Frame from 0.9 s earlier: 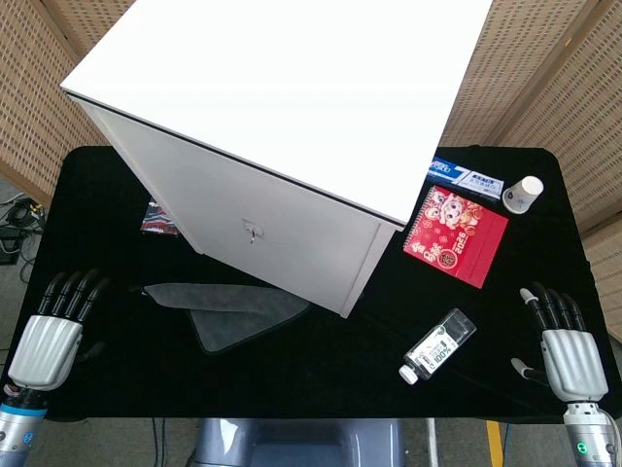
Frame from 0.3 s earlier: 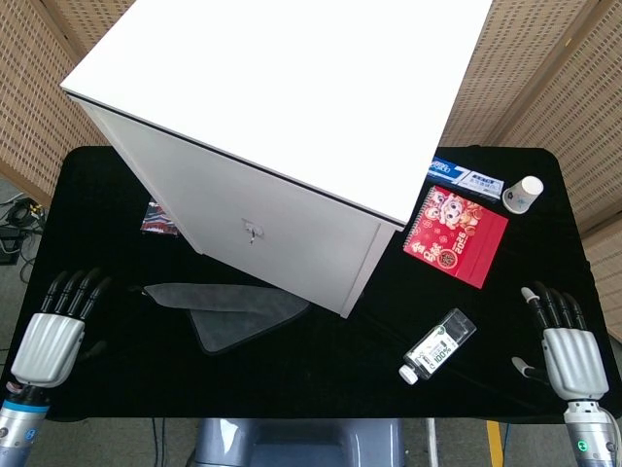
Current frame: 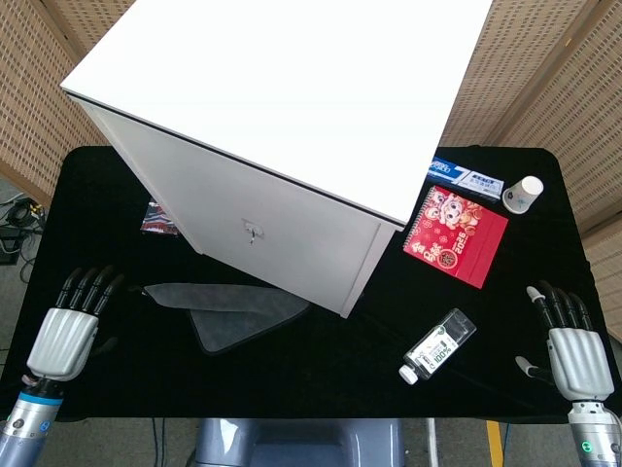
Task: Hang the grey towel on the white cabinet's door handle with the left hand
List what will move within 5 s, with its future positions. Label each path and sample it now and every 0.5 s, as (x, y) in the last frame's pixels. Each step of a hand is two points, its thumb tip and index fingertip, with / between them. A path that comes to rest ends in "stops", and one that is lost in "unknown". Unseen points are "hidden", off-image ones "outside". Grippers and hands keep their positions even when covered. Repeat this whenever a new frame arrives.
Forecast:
grey towel: (233, 312) (233, 312) (233, 312) (233, 313) (232, 308) (241, 304) (282, 316) (293, 321) (295, 321) (291, 315) (282, 310)
left robot hand: (116, 340)/(122, 276) (155, 322)/(165, 281) (170, 307)/(181, 284) (175, 301)/(181, 290) (186, 293)/(191, 282) (215, 291)/(222, 289) (262, 291)/(270, 293) (281, 291)/(289, 294) (286, 290)/(294, 294) (282, 285)/(290, 289) (273, 283)/(281, 276)
right robot hand: (517, 358)/(529, 288) (518, 358)/(531, 287) (519, 357)/(532, 287) (521, 357)/(534, 286) (521, 356)/(535, 286) (521, 356)/(536, 286) (524, 355)/(541, 284) stops

